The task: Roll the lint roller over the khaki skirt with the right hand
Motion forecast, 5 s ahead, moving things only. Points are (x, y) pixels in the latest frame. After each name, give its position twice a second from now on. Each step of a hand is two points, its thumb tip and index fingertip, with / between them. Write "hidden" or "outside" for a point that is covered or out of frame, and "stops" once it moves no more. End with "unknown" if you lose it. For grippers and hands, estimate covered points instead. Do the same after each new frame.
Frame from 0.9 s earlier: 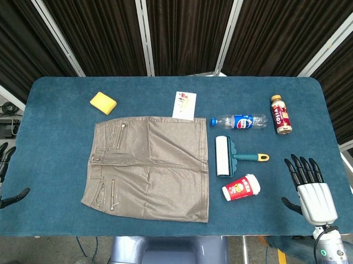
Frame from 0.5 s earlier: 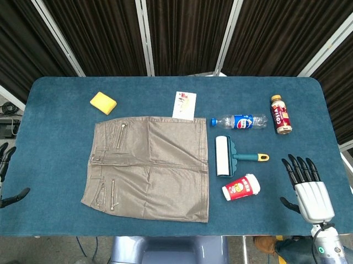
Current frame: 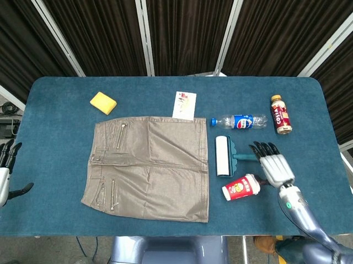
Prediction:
teal lint roller with white roll: (234, 157) (234, 157) (234, 156) (233, 154) (230, 151) (215, 153) (176, 176) (162, 183) (191, 161) (191, 162) (169, 183)
right robot hand: (254, 177)/(249, 145) (247, 165)/(244, 143) (243, 158)/(240, 141) (243, 156)/(240, 141) (243, 153)/(239, 143) (229, 154)/(224, 144) (187, 169)/(181, 164) (170, 172)/(164, 169) (197, 154)/(192, 149) (198, 155)/(193, 149) (173, 173)/(169, 169)

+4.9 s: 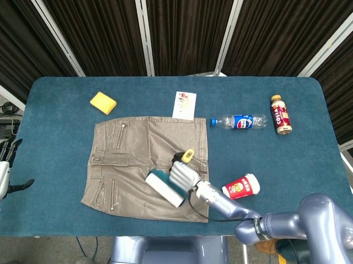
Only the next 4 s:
teal lint roller with white roll: (170, 182) (163, 188) (196, 160) (191, 168) (163, 196) (175, 182) (219, 156) (236, 152) (238, 152)
right robot hand: (175, 172)/(171, 168) (167, 178)/(162, 173) (201, 152)/(197, 147) (196, 160)/(192, 155) (167, 184)/(163, 179) (179, 172)/(175, 168) (225, 152)/(222, 145) (243, 150)/(239, 138) (253, 155)/(248, 132)

